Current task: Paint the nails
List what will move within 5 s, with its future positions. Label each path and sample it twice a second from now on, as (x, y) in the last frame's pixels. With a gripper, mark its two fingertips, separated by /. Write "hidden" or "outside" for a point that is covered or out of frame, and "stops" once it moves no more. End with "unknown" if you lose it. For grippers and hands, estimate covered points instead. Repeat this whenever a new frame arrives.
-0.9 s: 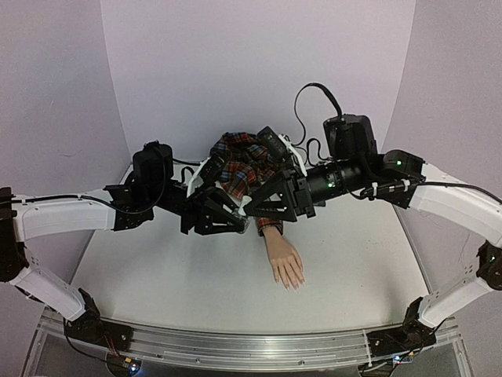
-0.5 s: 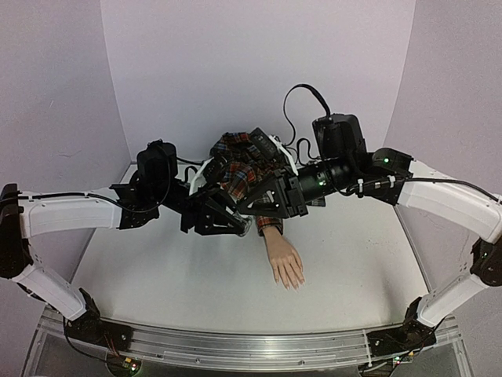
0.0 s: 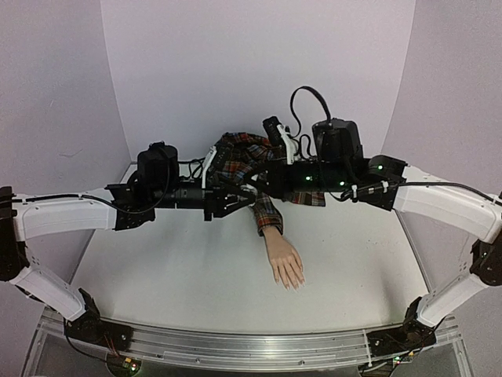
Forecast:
clear nail polish bottle with white cap: (250, 189) (238, 193) (238, 218) (235, 225) (244, 196) (240, 194) (242, 222) (241, 225) (243, 202) hidden (244, 206)
left gripper: (253, 193)/(255, 200) (237, 192)/(240, 199) (239, 219)/(239, 232) (237, 223)/(238, 236) (246, 200)/(248, 209) (242, 196)/(246, 203) (243, 221)/(244, 234) (242, 223)/(242, 235) (244, 203)/(247, 211) (241, 195)/(244, 202) (245, 205)/(247, 215)
right gripper: (247, 173)/(245, 179) (238, 179)/(235, 186) (235, 198)/(233, 204) (232, 207)/(230, 214) (240, 181)/(237, 188) (240, 179)/(237, 186) (241, 206)/(239, 212) (241, 212)/(239, 218) (243, 191)/(240, 197) (243, 182)/(240, 189) (245, 188)/(241, 193)

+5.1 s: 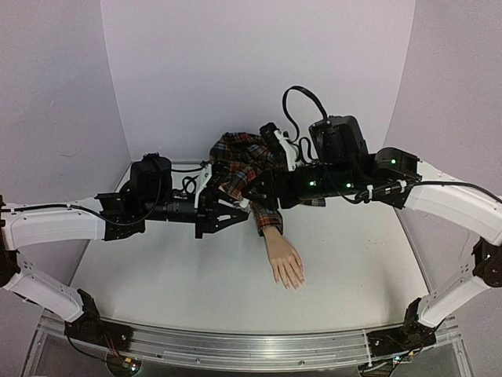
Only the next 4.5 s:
clear nail polish bottle with white cap: (244, 206) (245, 207) (245, 208) hidden (301, 200) hidden hidden hidden hidden (351, 252)
left gripper: (246, 207)/(248, 217) (246, 208)/(248, 219) (246, 210)/(247, 220) (241, 196)/(245, 205) (224, 188)/(243, 208) (218, 183)/(241, 206) (215, 179)/(237, 201) (197, 178)/(217, 195) (166, 179)/(182, 189) (135, 181)/(147, 183)
right gripper: (245, 188)/(242, 194) (243, 192)/(240, 198) (240, 197)/(238, 203) (239, 184)/(236, 191) (291, 187)/(288, 194) (320, 207)/(316, 214) (342, 233)/(337, 239) (358, 237)/(353, 244) (370, 224)/(365, 236) (383, 211)/(378, 227)

